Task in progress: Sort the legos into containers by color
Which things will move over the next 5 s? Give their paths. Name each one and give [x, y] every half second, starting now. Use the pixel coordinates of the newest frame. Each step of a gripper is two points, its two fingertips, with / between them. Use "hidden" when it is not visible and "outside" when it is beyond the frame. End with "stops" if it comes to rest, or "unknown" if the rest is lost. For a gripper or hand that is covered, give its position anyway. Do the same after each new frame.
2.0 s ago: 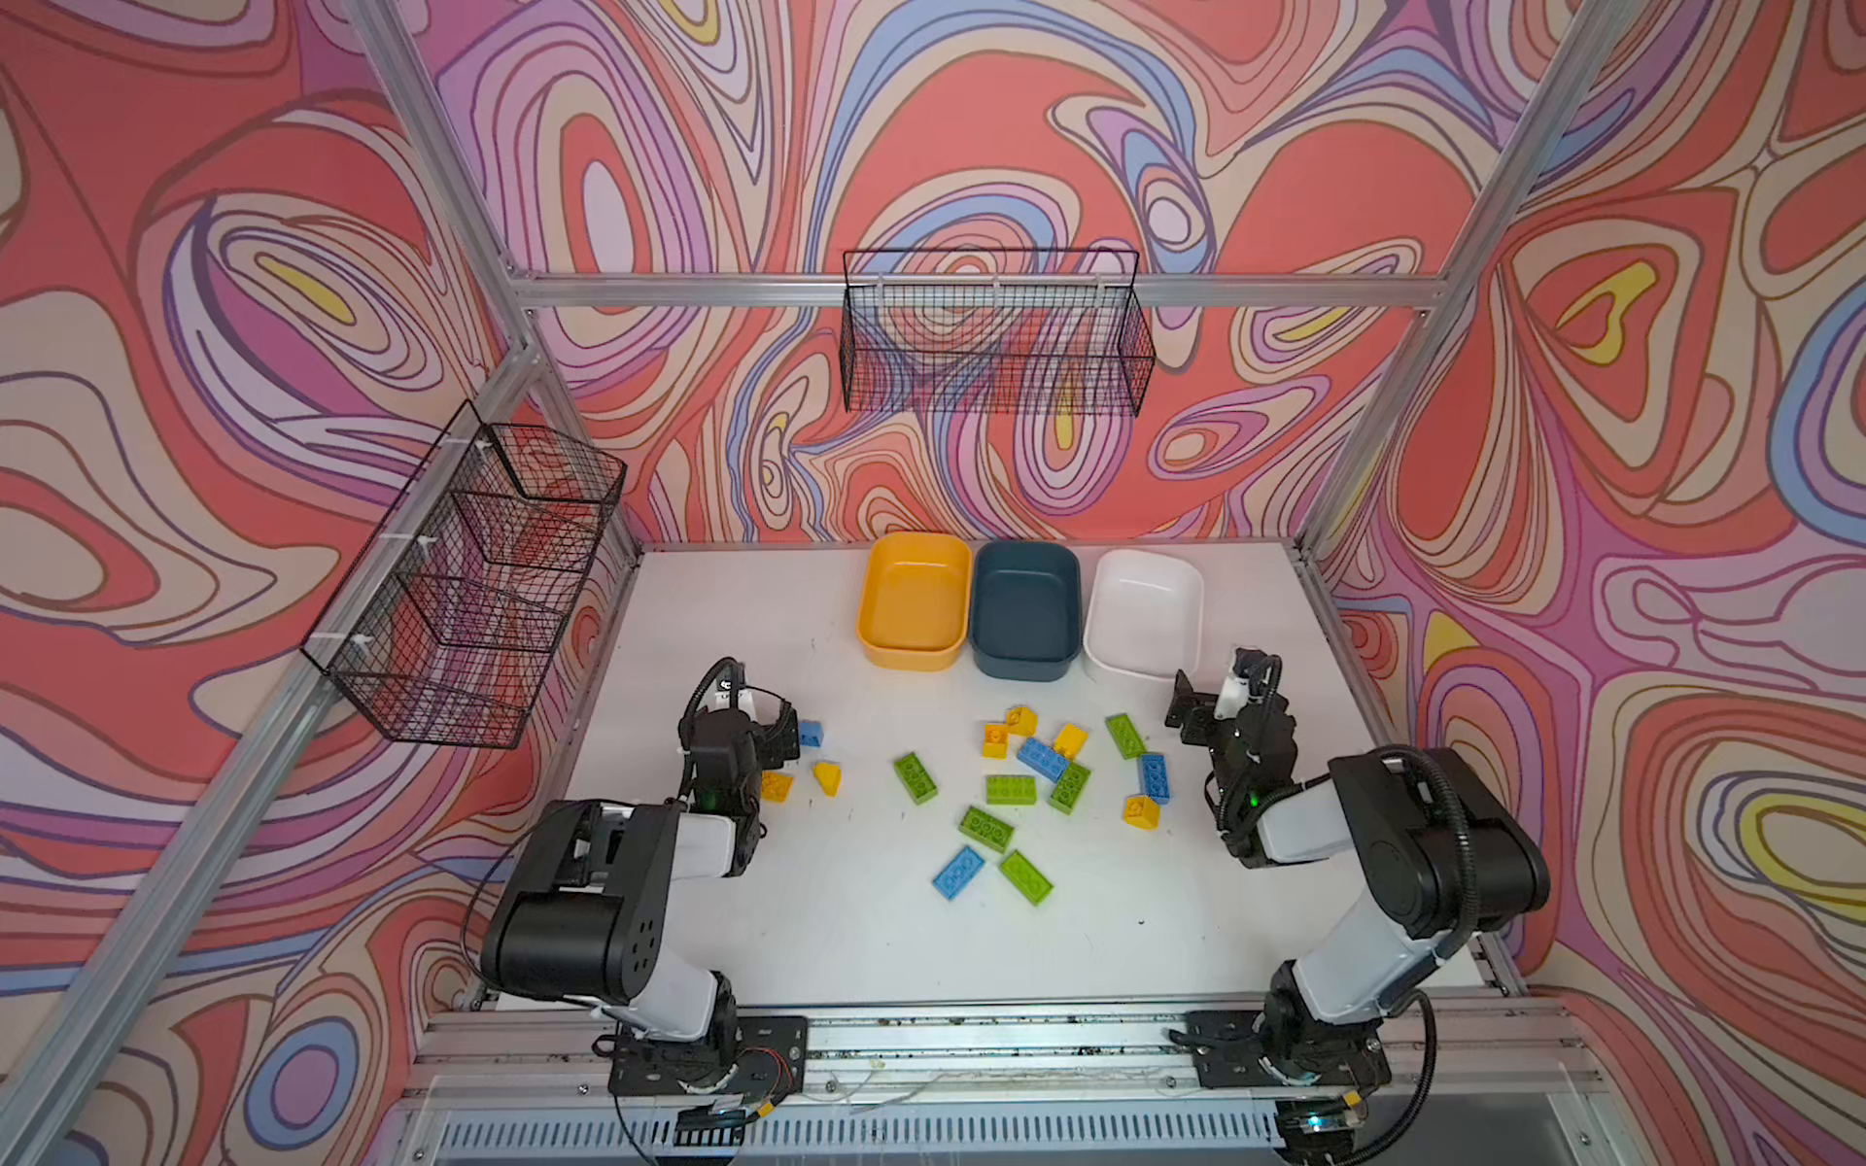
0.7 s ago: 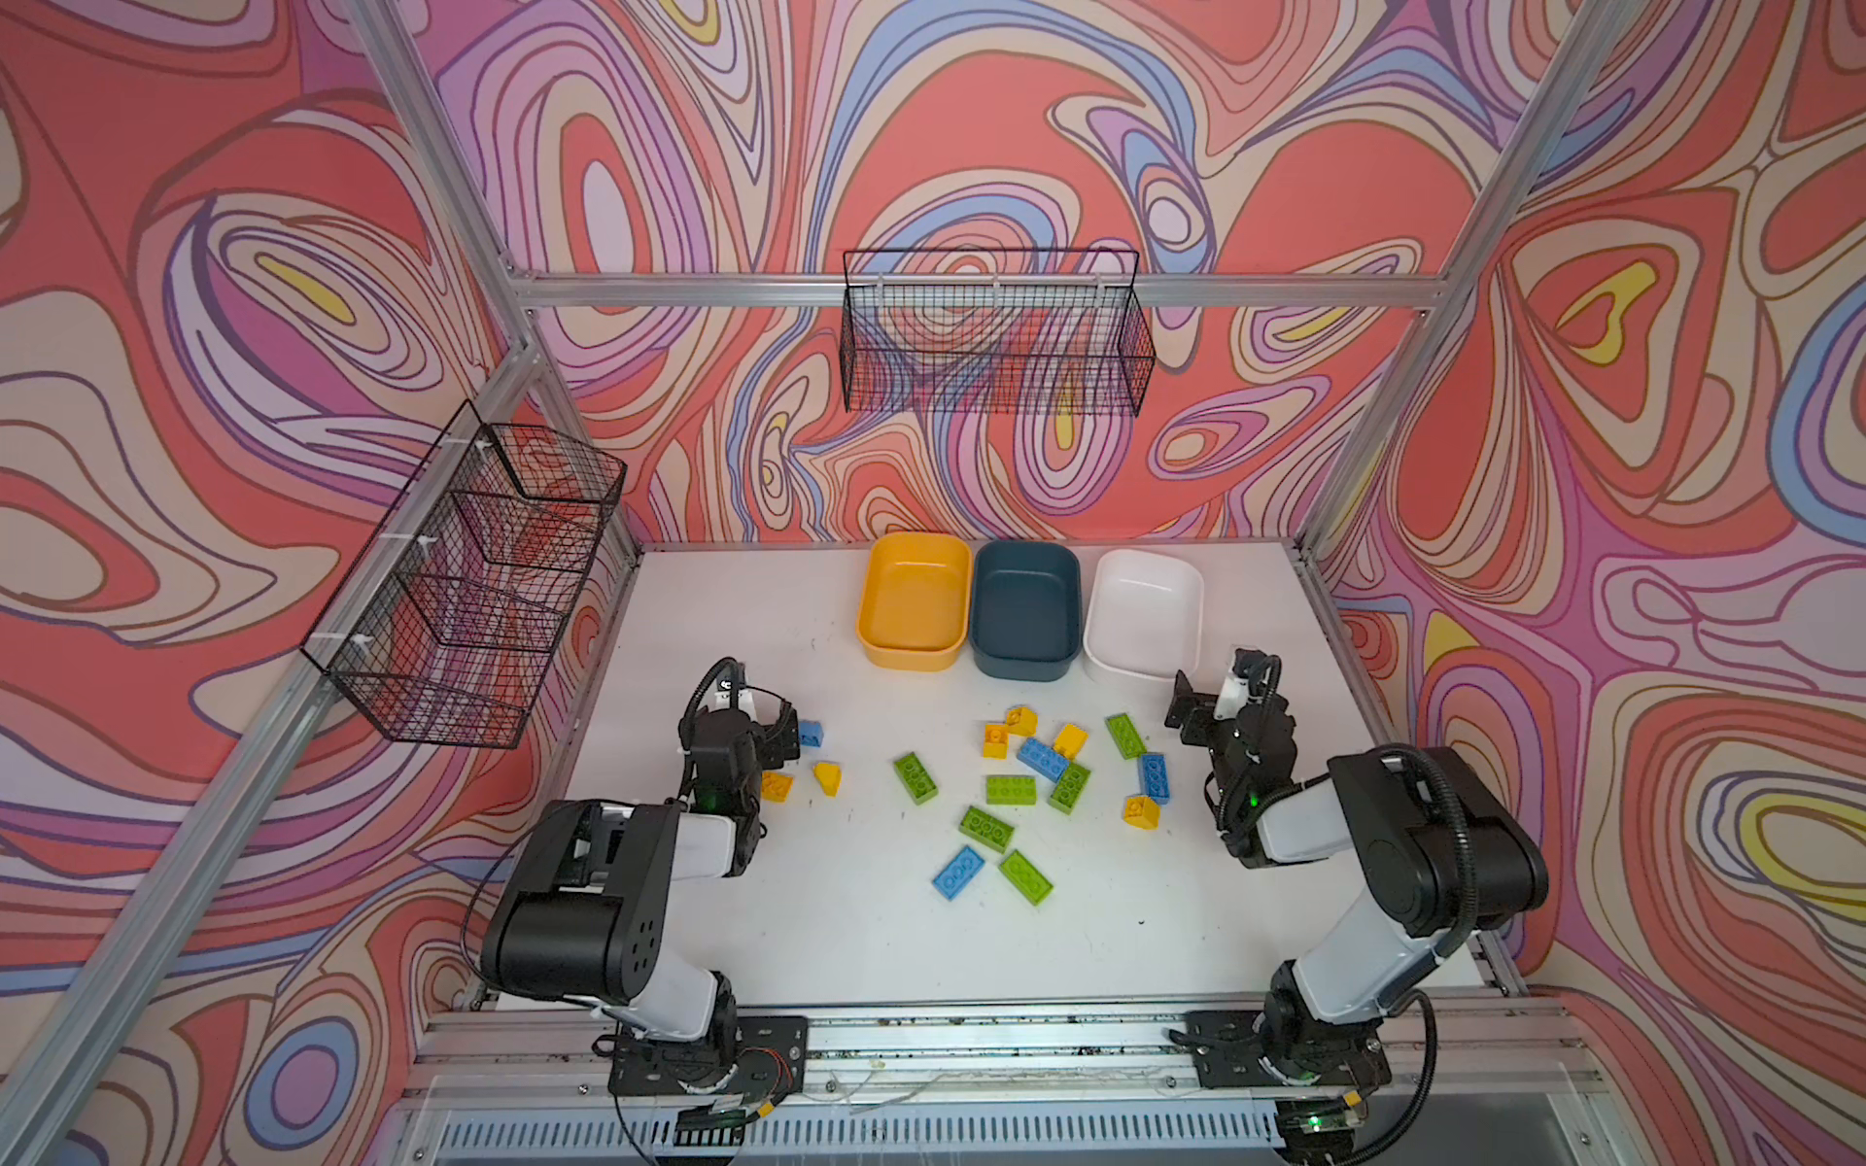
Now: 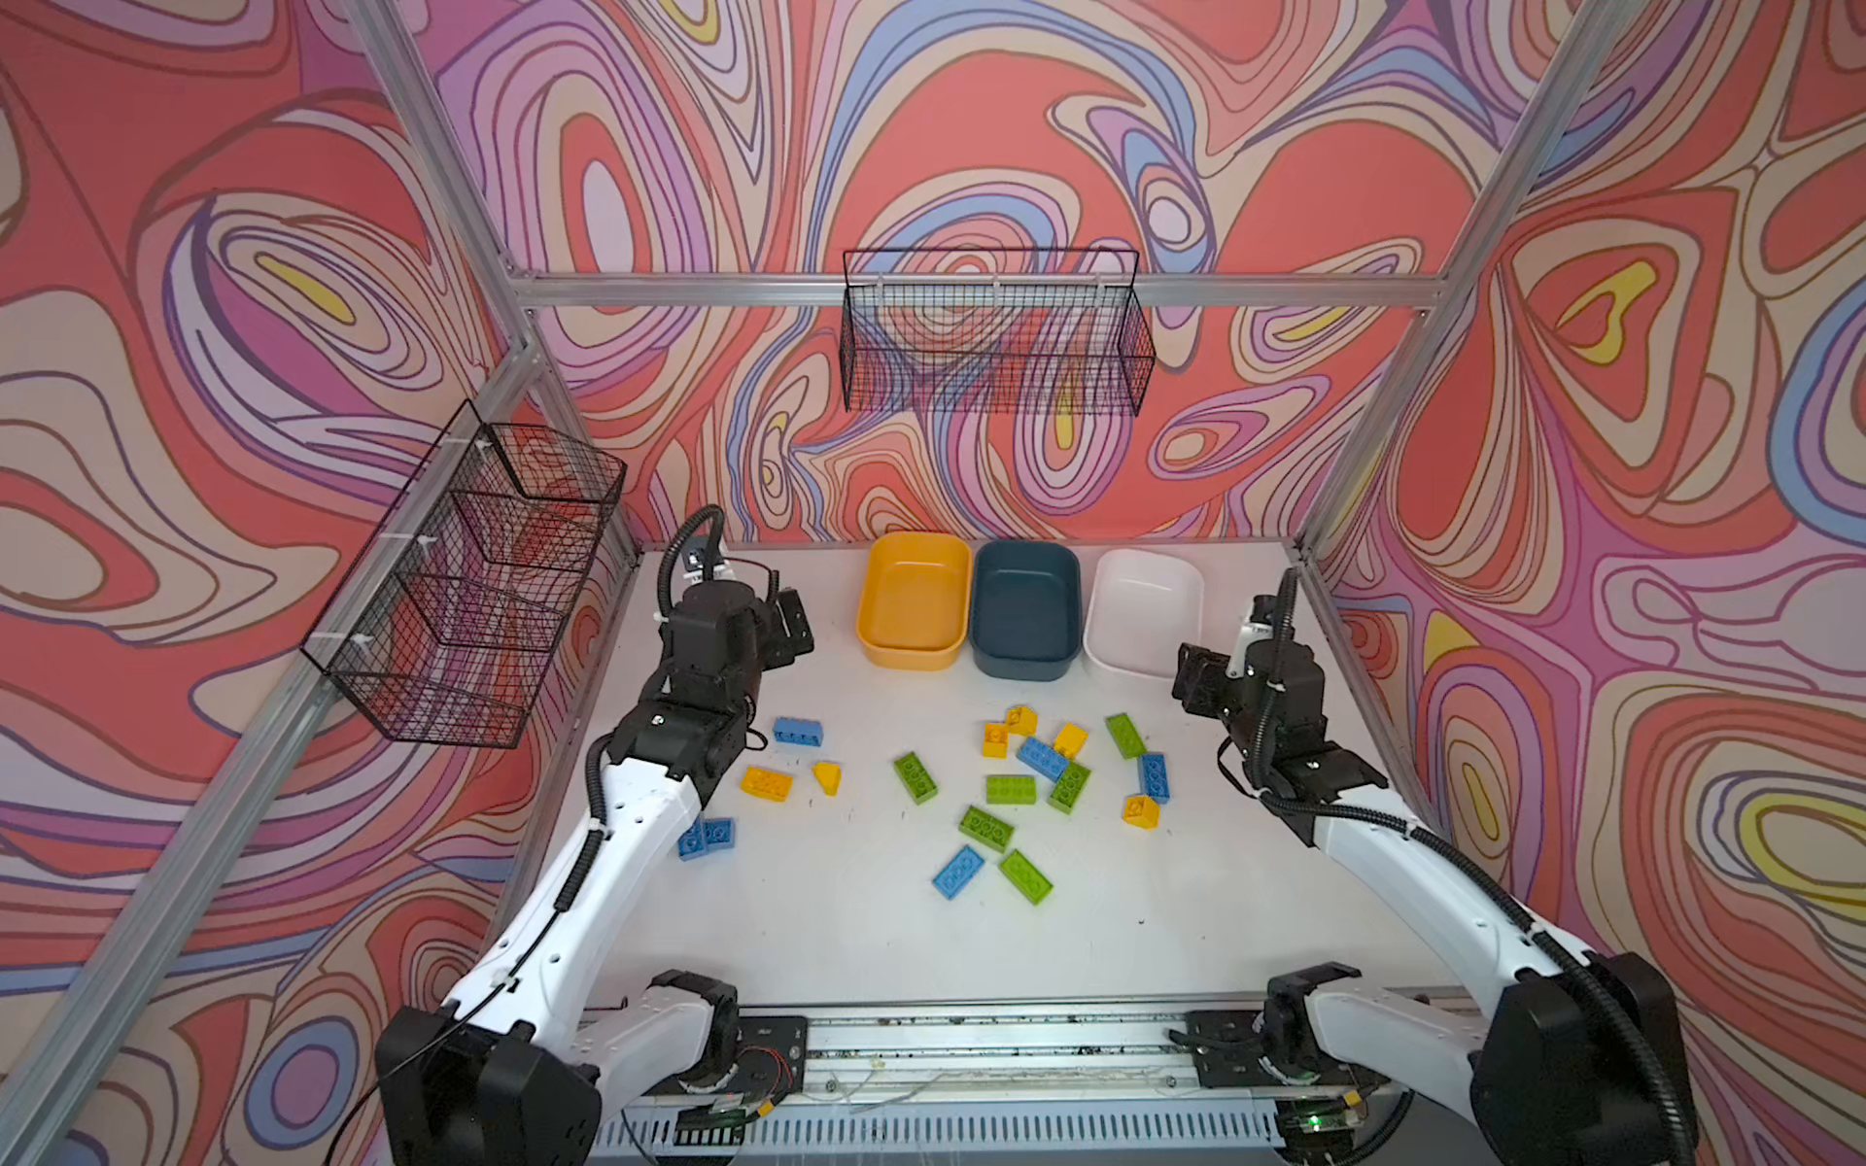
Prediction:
green lego brick: [1125, 735] [1125, 735] hidden hidden hidden hidden hidden [1123, 650] stops
robot's left gripper: [711, 614]/[790, 596] [748, 734]/[824, 716] [747, 758]/[824, 747] [750, 764]/[827, 754] [760, 765]/[839, 761] [814, 792]/[891, 799] [844, 822]/[918, 831] [857, 819]/[926, 824] [883, 797]/[943, 796] [895, 789]/[938, 786] [916, 771]/[944, 769]
robot's right gripper: [1184, 647]/[1235, 659] [1133, 735]/[1181, 739] [1102, 739]/[1152, 740] [1098, 737]/[1126, 736] [1095, 735]/[1114, 733] [1085, 642]/[1103, 642] [1124, 621]/[1142, 624] [1117, 609]/[1160, 618] [1128, 636]/[1174, 643] [1140, 654]/[1184, 660] [1136, 657]/[1179, 663]

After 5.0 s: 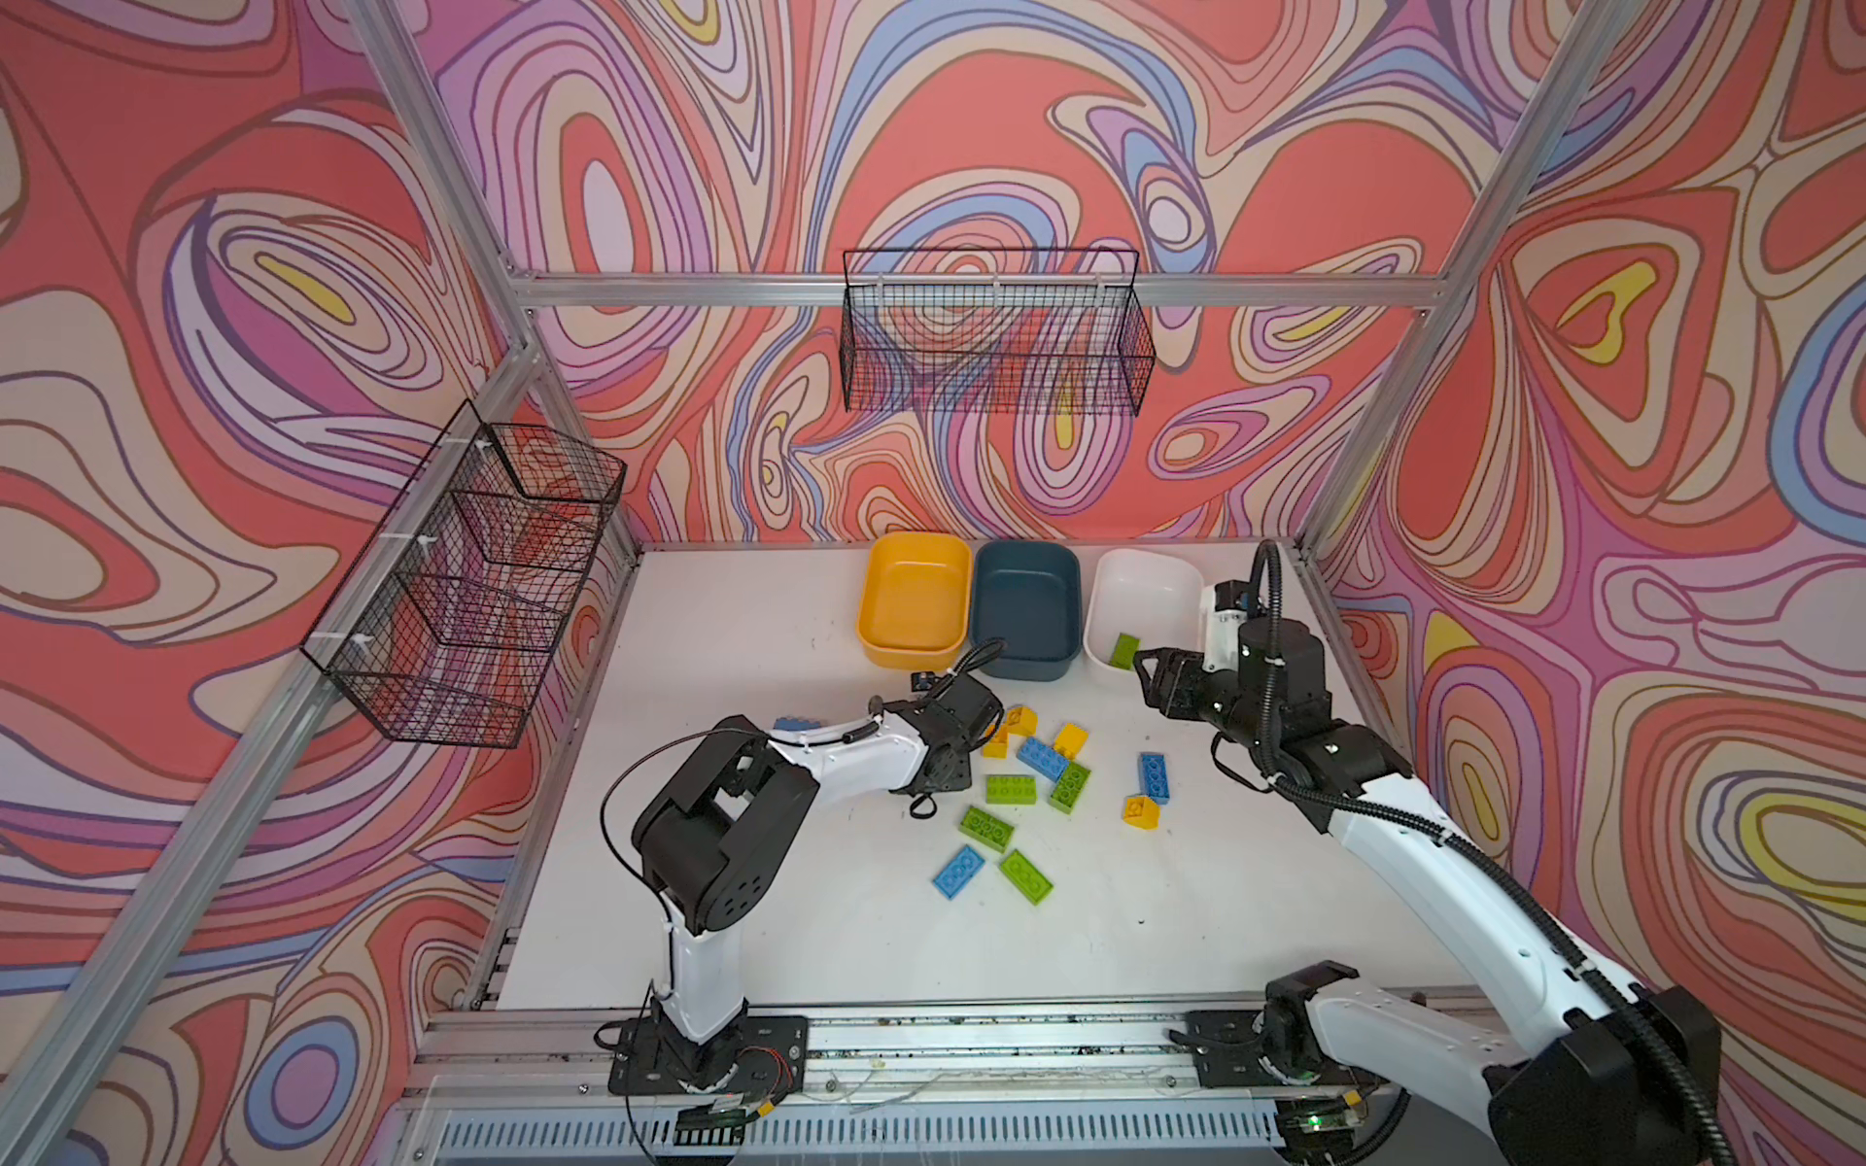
green lego brick: hidden hidden hidden [1137, 621] [1143, 621] [1163, 662] stops
robot's left gripper: [915, 772]/[945, 769] [932, 767]/[950, 766] [1050, 661]/[1068, 661] [1117, 646]/[1133, 646] [1136, 630]/[1157, 628] [1094, 632]/[1133, 627] [972, 615]/[1015, 609] [864, 729]/[911, 721] [838, 768]/[887, 760] [831, 793]/[880, 785] [835, 797]/[883, 789]
robot's right gripper: [1136, 657]/[1179, 662] [1128, 669]/[1172, 675] [1137, 657]/[1174, 661] [1157, 652]/[1188, 649] [1163, 660]/[1194, 656] [1162, 672]/[1197, 674] [1131, 715]/[1170, 722] [1062, 793]/[1109, 791] [1044, 794]/[1091, 793] [1040, 787]/[1076, 785] [1053, 785]/[1073, 785]

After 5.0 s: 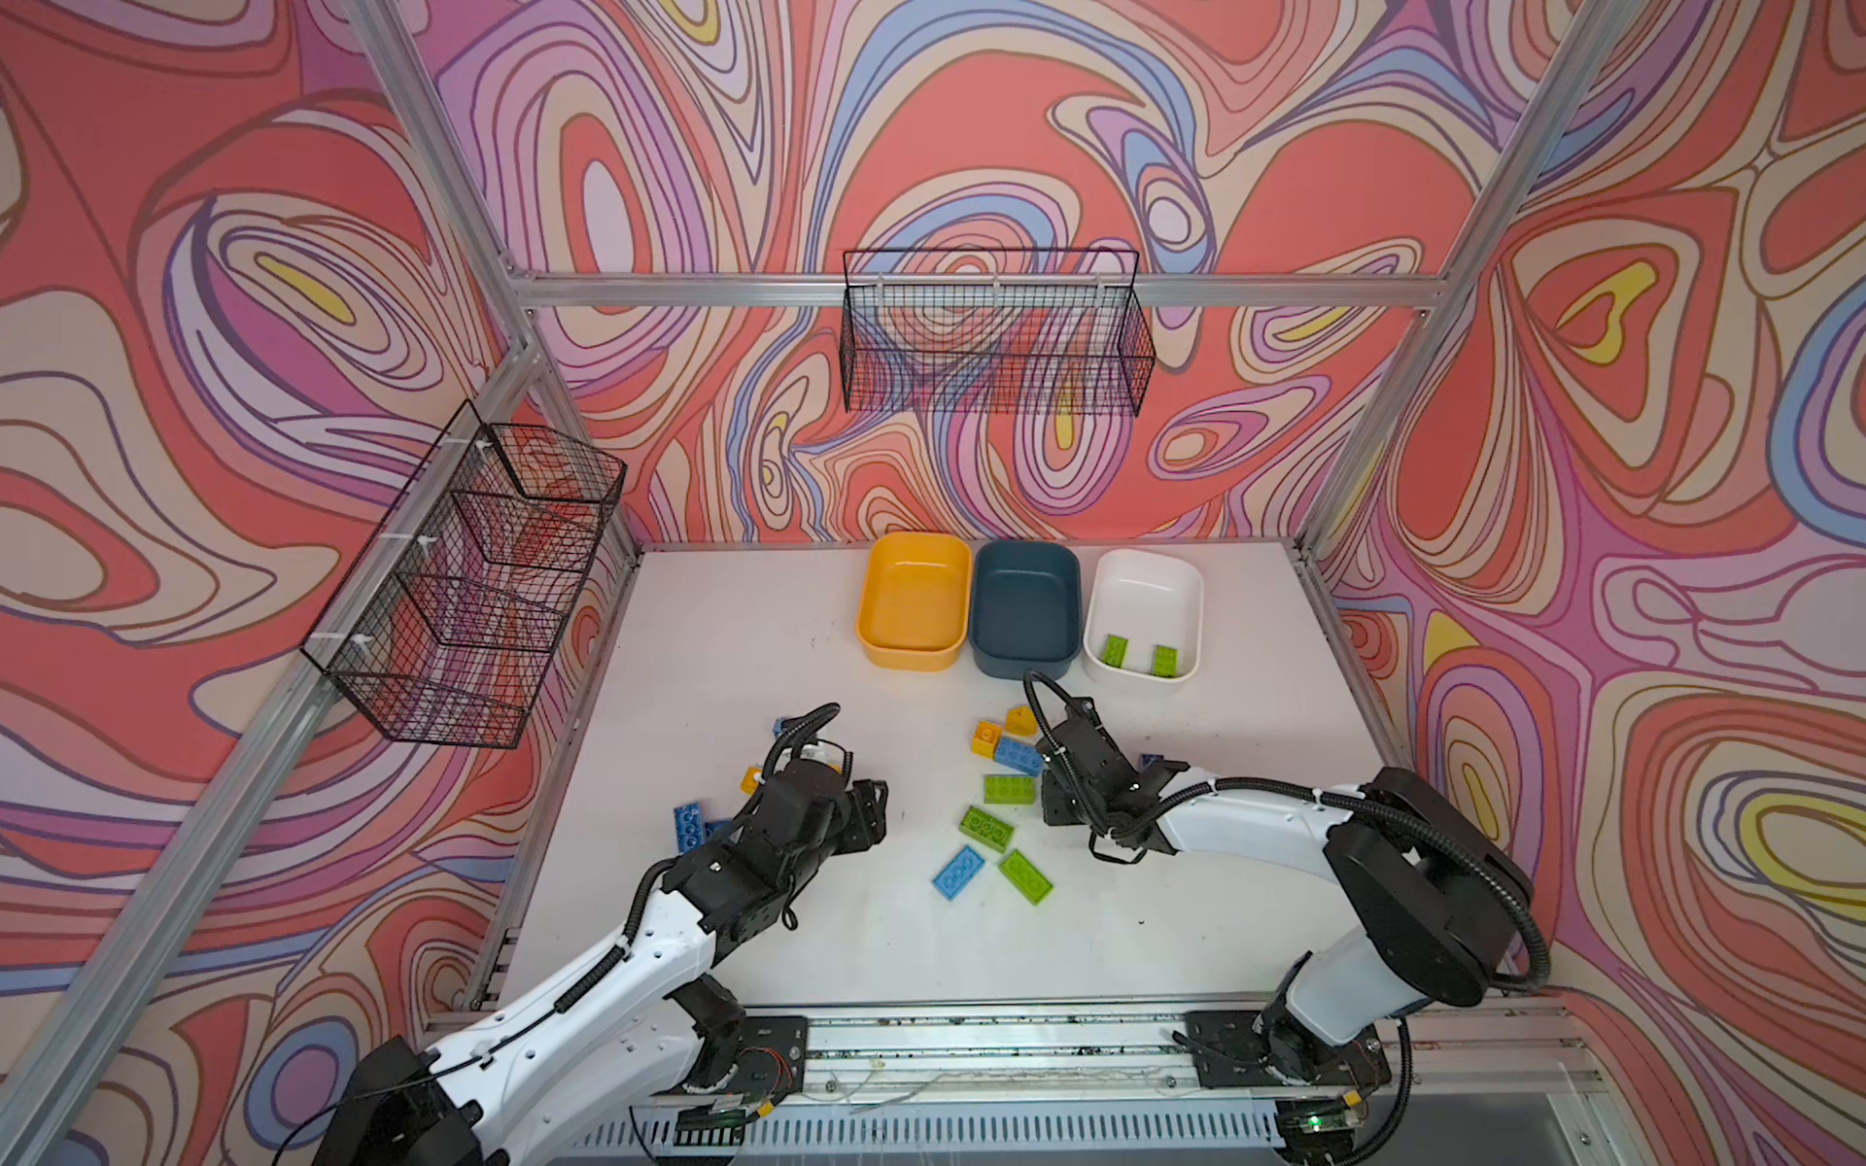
robot's left gripper: [835, 796]/[883, 788] [840, 802]/[888, 794] [844, 802]/[891, 795] [850, 811]/[897, 805] [875, 821]/[929, 825] [923, 820]/[987, 843] [954, 819]/[1012, 847] [964, 816]/[1011, 842] [966, 809]/[1005, 831] [962, 804]/[1011, 830] [950, 802]/[1003, 827]
robot's right gripper: [1053, 787]/[1073, 787] [1055, 750]/[1075, 749] [1116, 631]/[1135, 635] [1135, 613]/[1152, 619] [1115, 610]/[1159, 626] [1137, 606]/[1184, 623] [1144, 634]/[1191, 648] [1143, 645]/[1189, 659] stops

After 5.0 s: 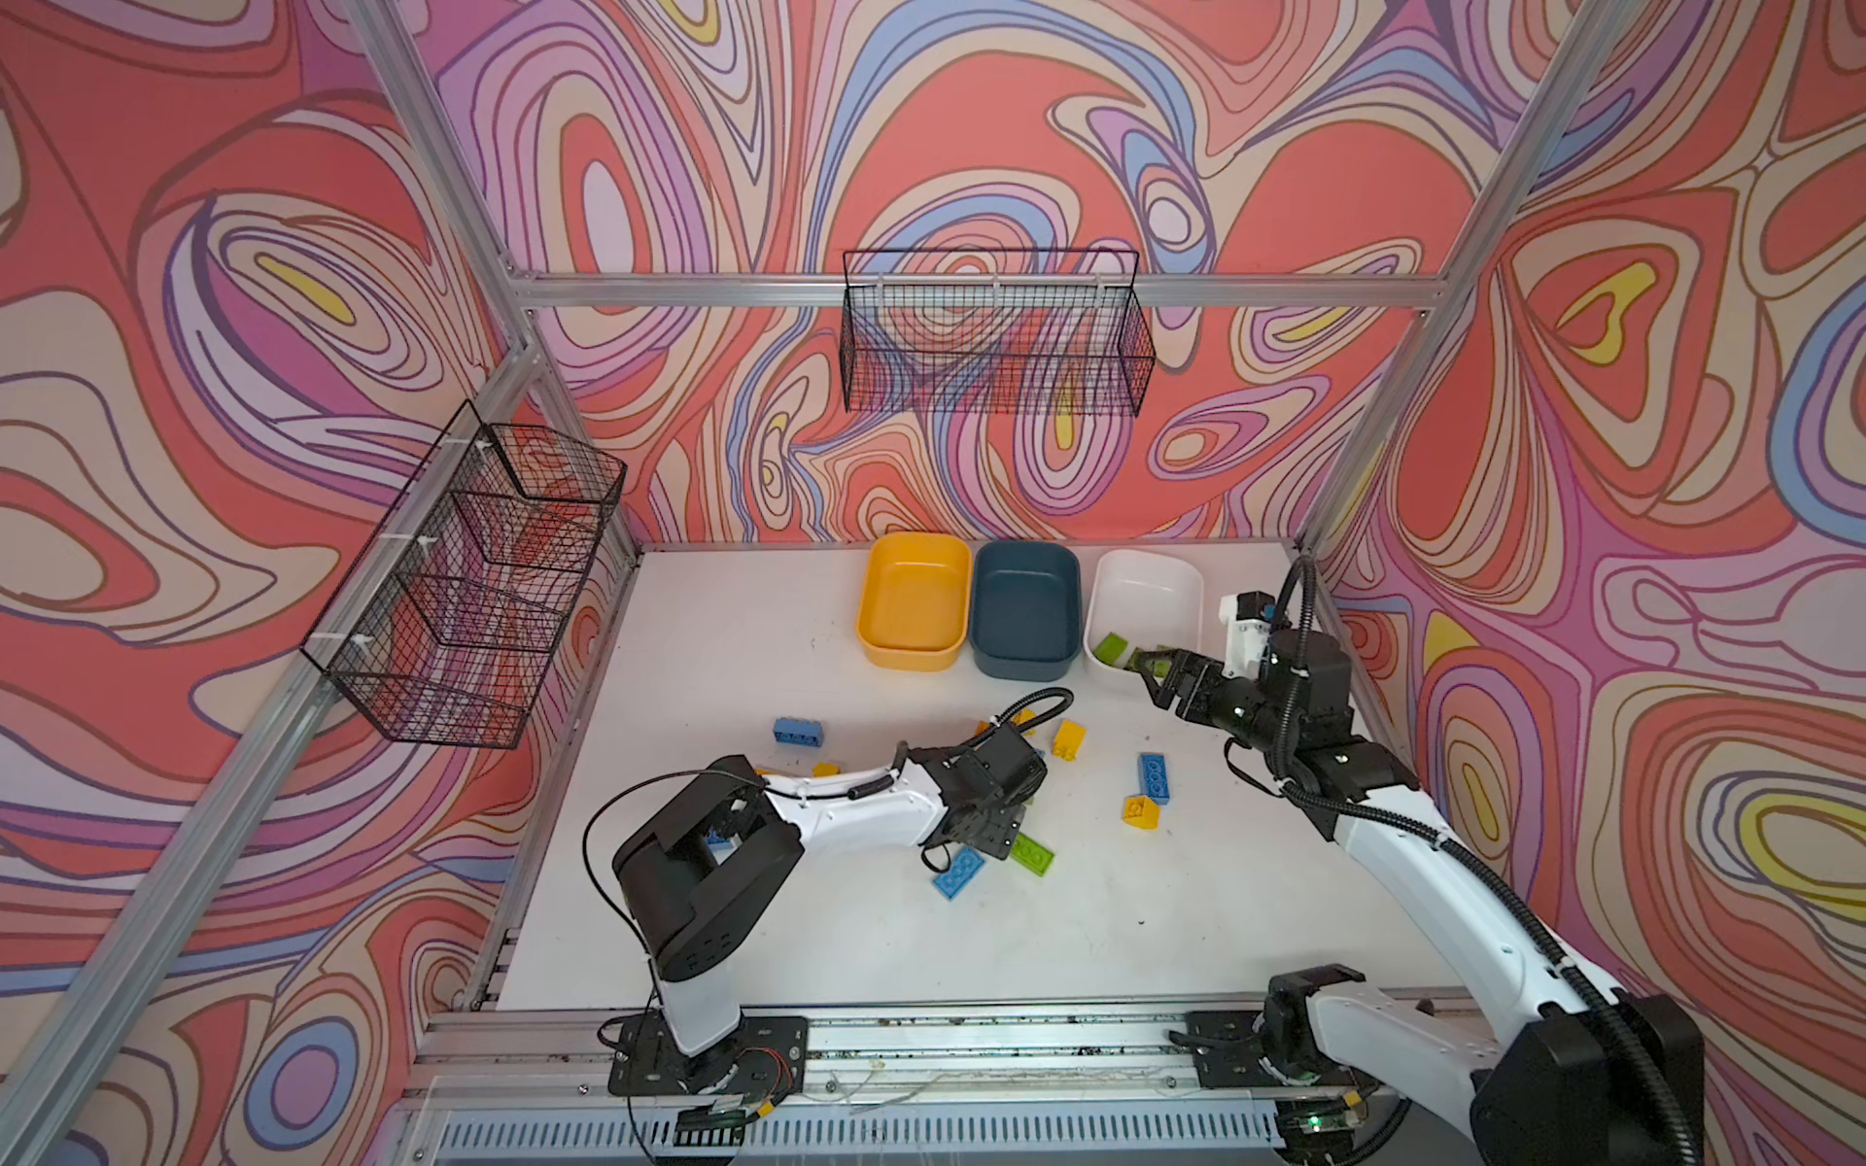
robot's left gripper: [950, 802]/[1003, 827] [958, 804]/[1005, 826] [963, 806]/[1001, 823] [1003, 730]/[1042, 745] [1068, 649]/[1105, 659] [1125, 620]/[1160, 626] [1120, 623]/[1171, 630] [1031, 594]/[1099, 600] [861, 693]/[934, 691] [788, 762]/[862, 756] [785, 779]/[857, 772]
robot's right gripper: [1139, 657]/[1183, 670] [1138, 657]/[1183, 670] [1140, 660]/[1184, 673] [1140, 698]/[1181, 712] [1146, 723]/[1185, 733] [1144, 731]/[1178, 737] [1140, 737]/[1173, 742] [1107, 767]/[1148, 774] [995, 801]/[1060, 790] [969, 787]/[1034, 781] [972, 792]/[1030, 788]

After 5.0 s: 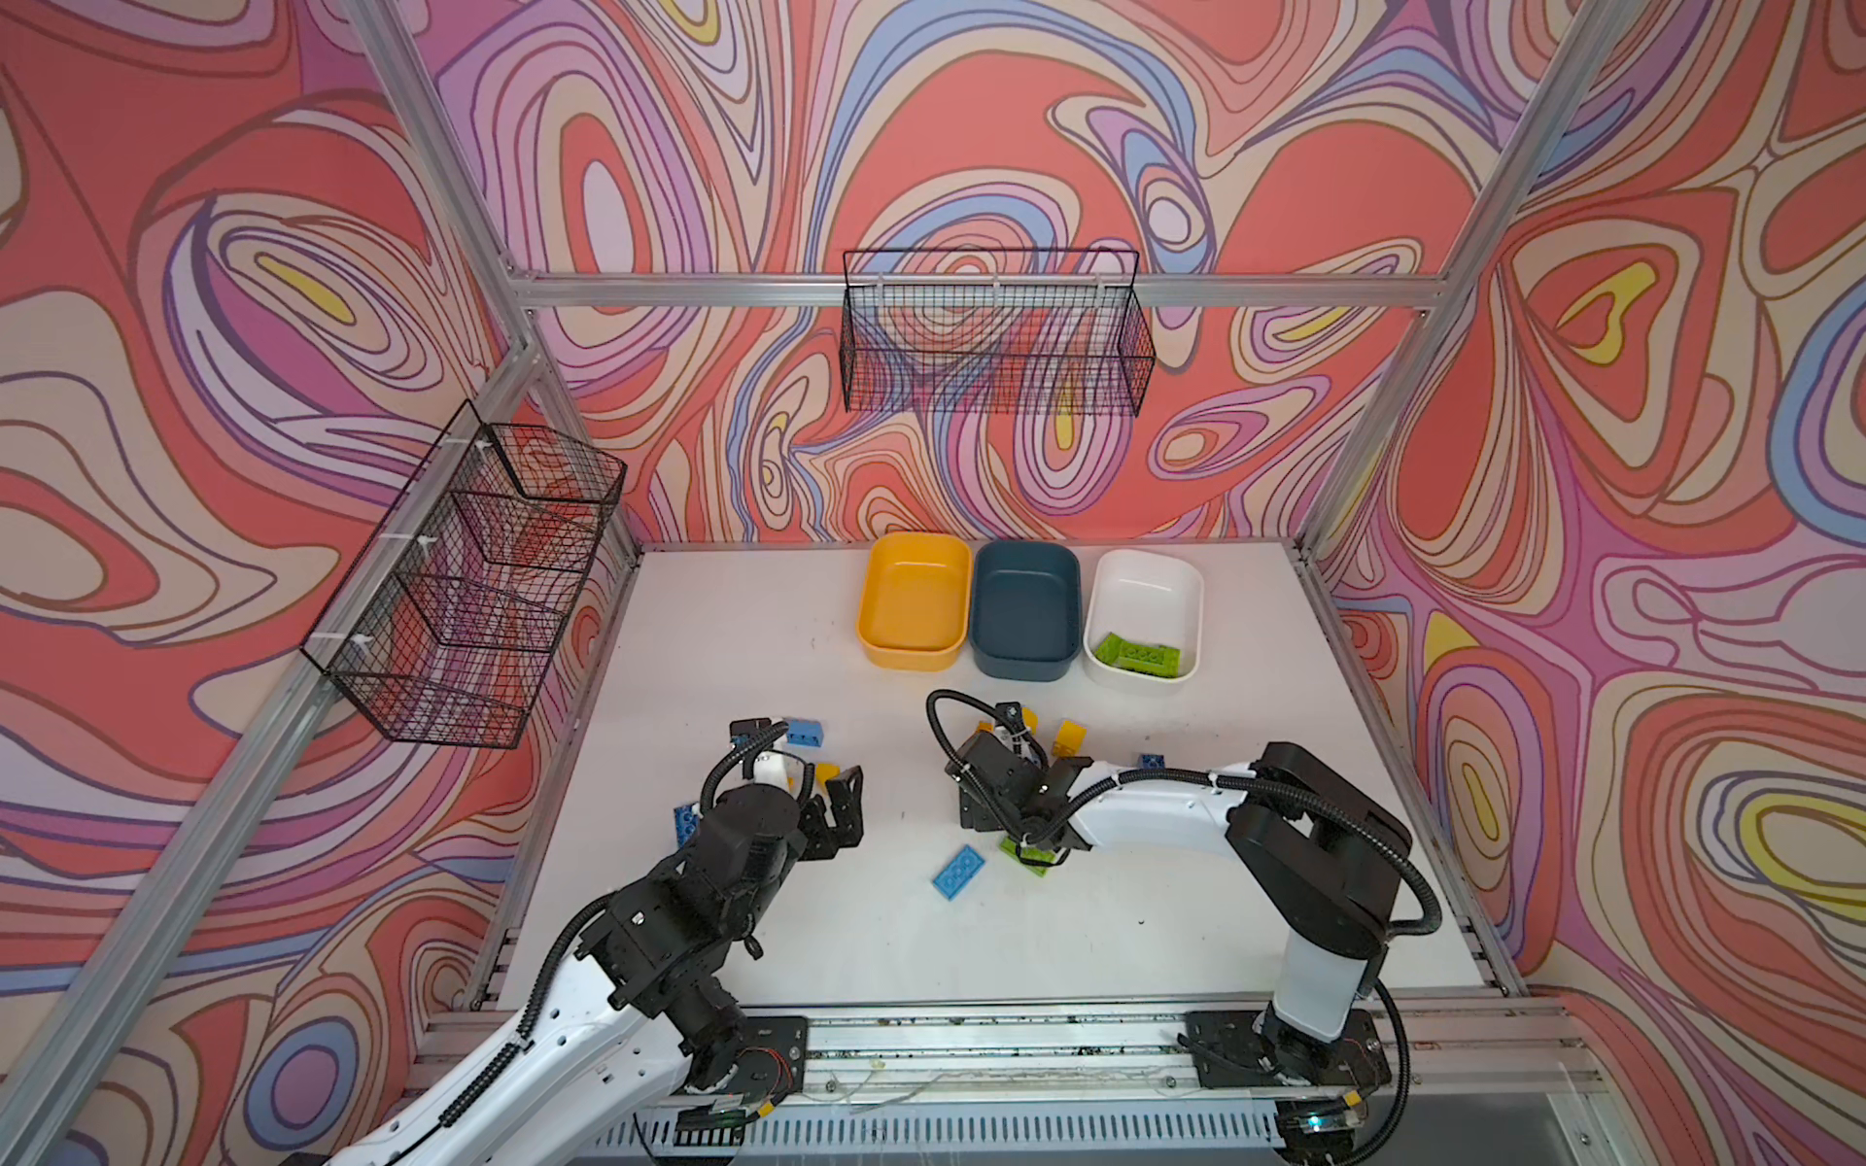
robot's left gripper: [785, 779]/[857, 772] [790, 785]/[861, 778] [800, 805]/[870, 800] [837, 818]/[904, 816] [874, 809]/[940, 814] [921, 797]/[984, 818] [974, 814]/[1036, 849] [1002, 838]/[1056, 877] [1013, 836]/[1059, 869] [1016, 839]/[1054, 865] [1024, 811]/[1062, 838]
robot's right gripper: [972, 792]/[1030, 788] [982, 791]/[1025, 789] [995, 728]/[1039, 730] [1087, 634]/[1129, 646] [1118, 613]/[1154, 629] [1117, 606]/[1166, 628] [1153, 576]/[1203, 600] [1169, 589]/[1218, 612] [1170, 602]/[1219, 624] [1172, 602]/[1221, 624] [1165, 647]/[1211, 671]

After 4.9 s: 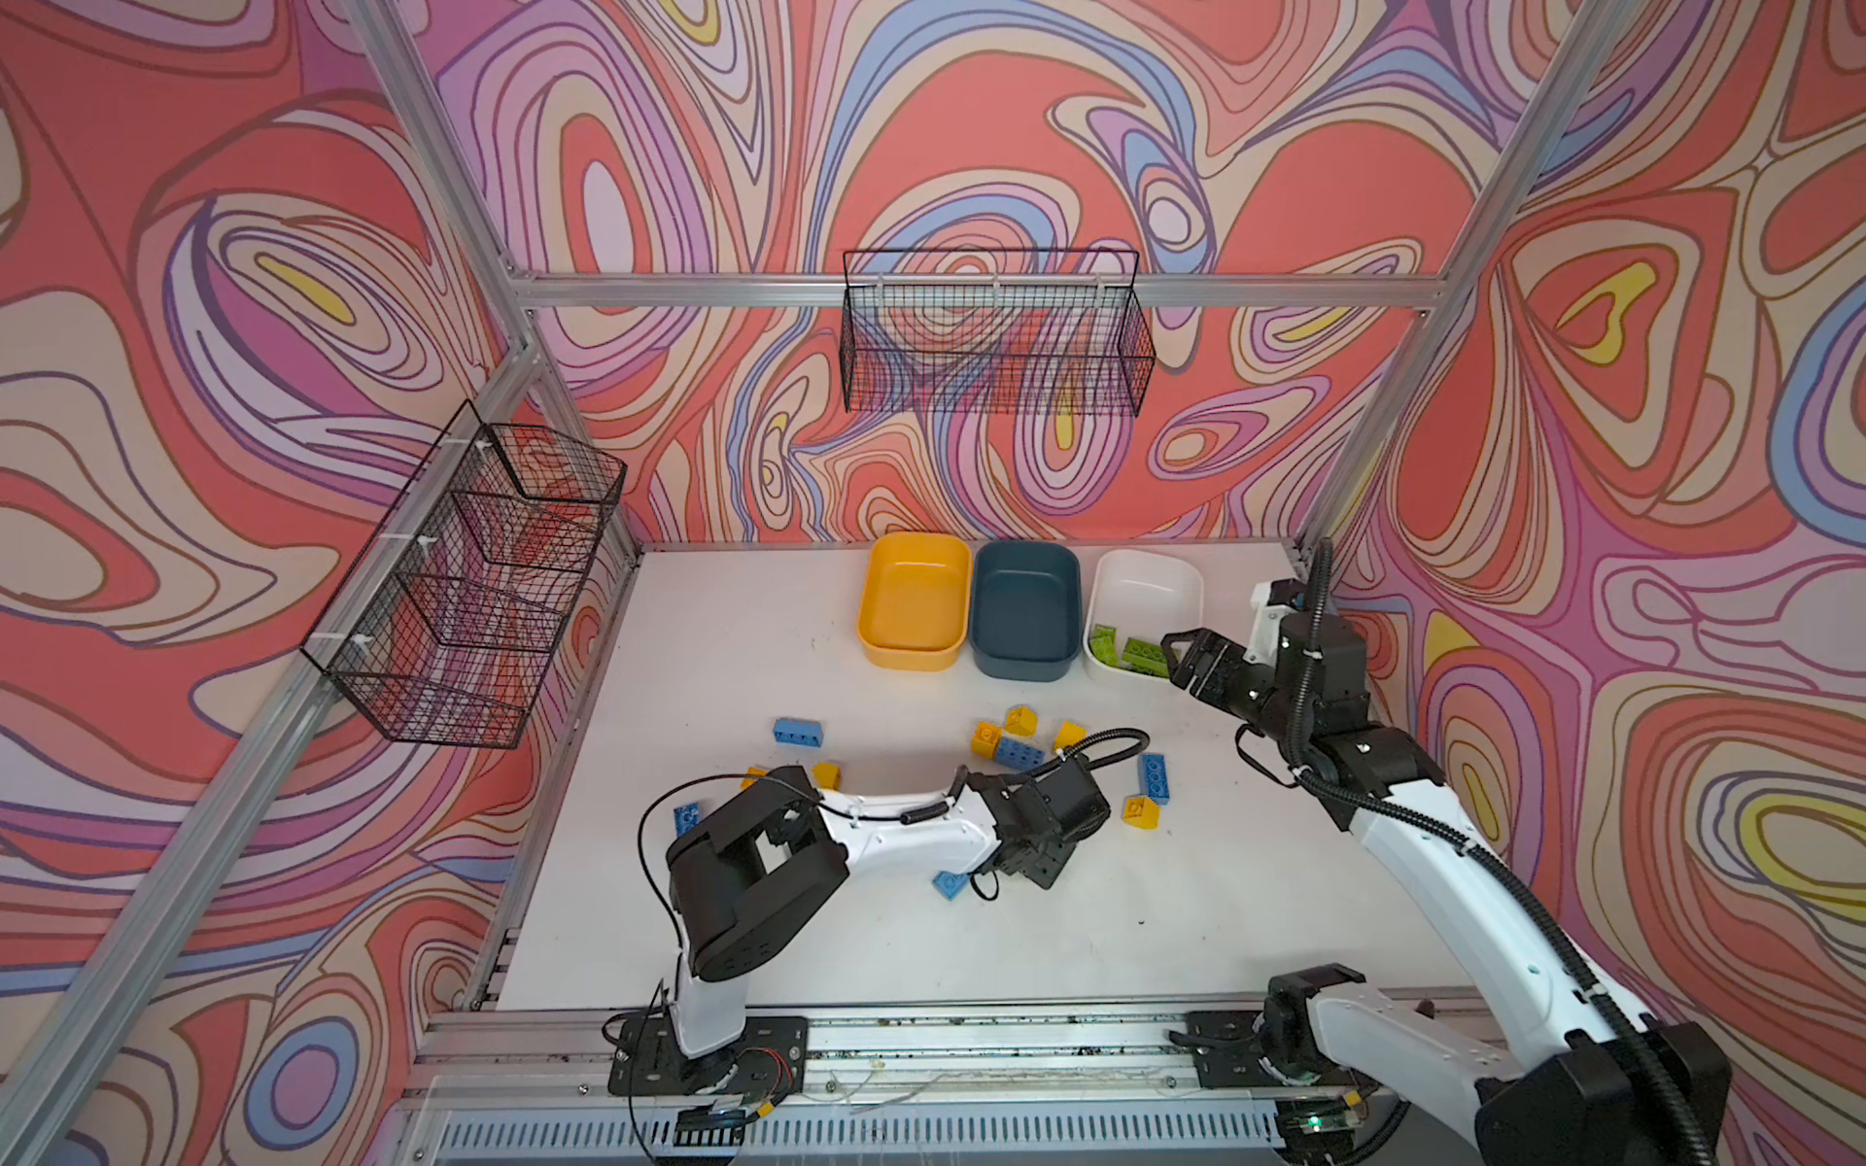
blue lego brick: [1155, 775] [1155, 775] [1155, 775] [1155, 775] [1155, 775] [1155, 775] [1155, 775] hidden hidden hidden [1076, 633]
robot's left gripper: [1016, 825]/[1054, 852] [1045, 711]/[1087, 731] [1103, 637]/[1143, 650] [1128, 612]/[1166, 619] [1120, 611]/[1172, 617] [1082, 593]/[1145, 604] [973, 649]/[1039, 660] [893, 724]/[961, 736] [878, 758]/[944, 769] [874, 780]/[939, 791] [868, 817]/[931, 826]
robot's right gripper: [1166, 639]/[1213, 661] [1202, 664]/[1243, 698] [1194, 735]/[1229, 774] [1180, 757]/[1217, 793] [1176, 764]/[1215, 798] [1150, 772]/[1197, 796] [1153, 766]/[1201, 784] [1143, 774]/[1182, 785] [1147, 767]/[1166, 772] [1132, 735]/[1149, 739] [1078, 637]/[1095, 641]

